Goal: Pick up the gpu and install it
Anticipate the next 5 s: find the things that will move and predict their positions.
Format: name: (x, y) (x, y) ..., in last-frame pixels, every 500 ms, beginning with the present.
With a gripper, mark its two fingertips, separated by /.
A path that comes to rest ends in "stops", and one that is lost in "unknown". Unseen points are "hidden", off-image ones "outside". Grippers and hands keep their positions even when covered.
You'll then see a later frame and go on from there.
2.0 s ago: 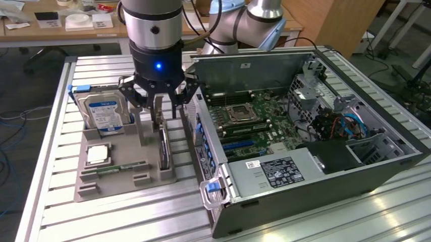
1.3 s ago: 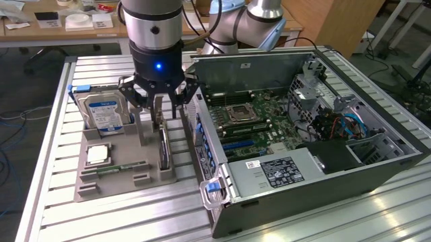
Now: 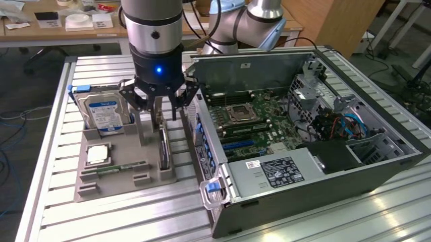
gripper: (173, 118)/(155, 120) (173, 120)/(155, 122) (173, 120)/(154, 122) (172, 121)/(153, 123) (172, 125)/(154, 127) (172, 127)/(154, 129) (172, 130)/(154, 132) (172, 131)/(155, 133) (171, 132)/(153, 134) (171, 135)/(154, 137) (171, 136)/(154, 137)

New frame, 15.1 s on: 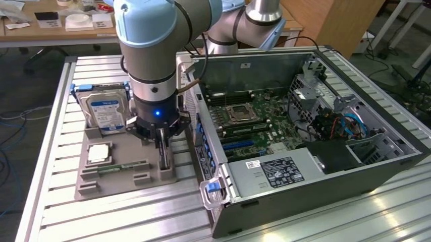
graphics card: (163, 143) (162, 141) (162, 140) (162, 139) (162, 139) (162, 137) (162, 134) (161, 128) (160, 121) (159, 115) (158, 109)
gripper: (166, 144)/(158, 145) (165, 141)/(158, 142) (165, 139)/(158, 140) (165, 139)/(158, 140) (165, 139)/(157, 140) (165, 137)/(157, 138) (164, 133)/(157, 135) (164, 128)/(156, 129) (163, 122)/(155, 123) (162, 114)/(154, 115) (162, 107)/(153, 107)

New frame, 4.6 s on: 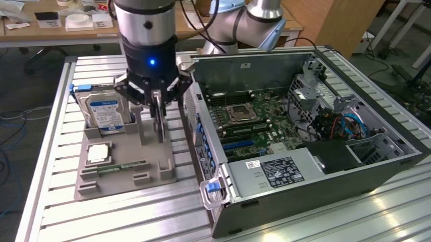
graphics card: (159, 114) (158, 108) (158, 102) (157, 96) (156, 90) (156, 87) (156, 85) (158, 84) (160, 84) stops
gripper: (162, 113)/(154, 114) (162, 105)/(153, 106) (161, 98)/(152, 99) (160, 93)/(151, 94) (160, 90)/(151, 90) (160, 87)/(150, 87) (160, 85)/(150, 86) (160, 85)/(150, 86) (163, 85)/(153, 86) stops

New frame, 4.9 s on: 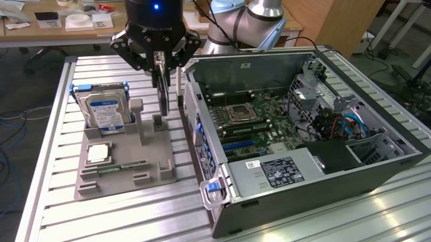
graphics card: (162, 83) (162, 79) (162, 78) (165, 78) (172, 77) (182, 76) (192, 75) (204, 74) (215, 73) (227, 72) (234, 72)
gripper: (166, 84)/(156, 84) (165, 80)/(156, 80) (165, 80)/(156, 80) (168, 79)/(159, 80) (175, 79)/(166, 79) (184, 78)/(175, 78) (194, 77)/(185, 77) (205, 75)/(197, 76) (216, 74)/(208, 75) (227, 73)/(219, 74) (238, 72)/(230, 73)

